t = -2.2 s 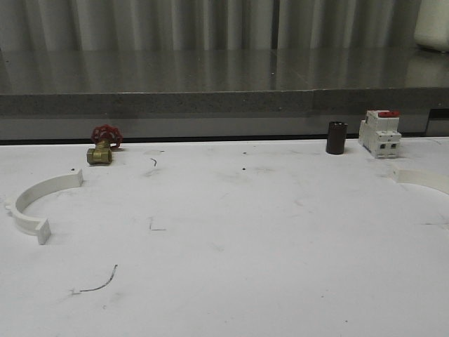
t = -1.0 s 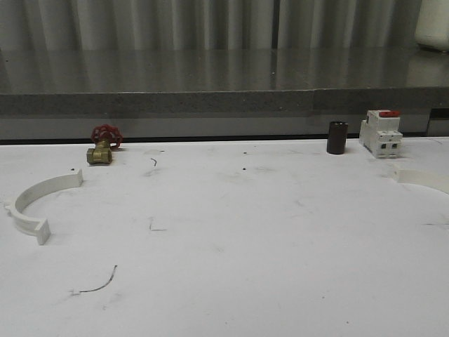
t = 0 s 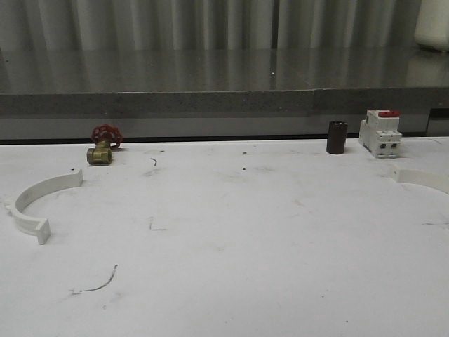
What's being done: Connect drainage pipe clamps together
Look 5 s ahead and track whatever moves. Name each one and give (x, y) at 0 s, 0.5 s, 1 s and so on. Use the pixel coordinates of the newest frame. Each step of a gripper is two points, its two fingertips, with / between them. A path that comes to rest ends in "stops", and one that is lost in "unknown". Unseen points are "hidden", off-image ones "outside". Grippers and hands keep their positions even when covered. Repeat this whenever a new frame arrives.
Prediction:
white half-ring pipe clamp: (42, 206) (42, 206) (42, 206) (42, 206) (44, 205) (50, 205) (57, 201) (104, 187) (207, 164) (250, 184) (247, 199)
robot's left gripper: outside outside outside outside/(22, 196) (13, 206)/(44, 204) (18, 216)/(41, 214) (25, 214)/(36, 214) (72, 173)/(82, 174) (183, 138)/(194, 140) (214, 188)/(225, 189) (212, 201)/(224, 201)

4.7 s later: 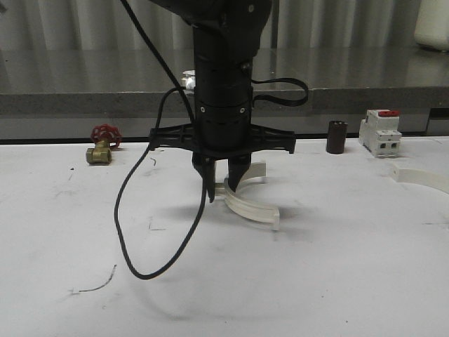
robot's left gripper: (213, 192)/(224, 193) (212, 201)/(224, 202) (205, 201)/(232, 202) (192, 73)/(220, 79) outside outside outside stops

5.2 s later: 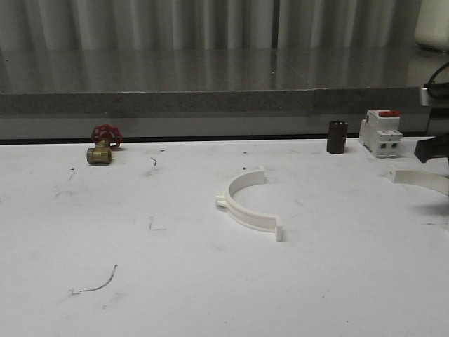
white half-ring pipe clamp: (436, 197) (441, 133) (405, 45) (361, 131) (316, 185) (302, 195) (299, 200) (298, 201) (296, 201) stops
robot's right gripper: outside outside outside (381, 140)/(401, 141) (334, 182)/(352, 182) (321, 193)/(338, 193) (315, 201)/(332, 202) (314, 202)/(331, 203) (312, 202)/(329, 203) (301, 178)/(328, 180) (377, 37)/(404, 33)

